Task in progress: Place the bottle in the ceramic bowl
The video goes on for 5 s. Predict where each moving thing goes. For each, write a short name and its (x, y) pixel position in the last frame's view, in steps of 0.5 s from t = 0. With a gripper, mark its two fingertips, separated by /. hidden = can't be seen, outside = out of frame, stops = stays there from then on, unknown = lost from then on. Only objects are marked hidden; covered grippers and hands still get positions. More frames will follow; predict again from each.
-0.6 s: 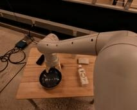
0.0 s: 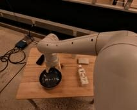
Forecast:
robot's right gripper: (48, 72)/(61, 71) (48, 72)/(61, 71) (48, 72)/(61, 71) (48, 72)/(61, 71) (48, 72)/(61, 71) (50, 72)/(63, 70) (62, 70)/(75, 67) (72, 68)/(84, 66) (74, 73)/(86, 71) (76, 74)/(88, 72) (77, 76)/(89, 74)

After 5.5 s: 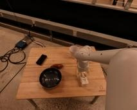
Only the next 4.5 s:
white plastic bottle: (83, 76) (80, 74) (77, 73) (74, 71) (63, 72) (57, 72) (54, 71) (53, 71) (51, 74) (49, 78)
robot's right gripper: (77, 77)/(89, 75) (80, 78)/(87, 77) (82, 75)/(83, 75) (75, 72)/(76, 72) (63, 73)/(64, 73) (57, 73)/(58, 72) (53, 73)/(57, 71) (49, 74)/(60, 69) stops

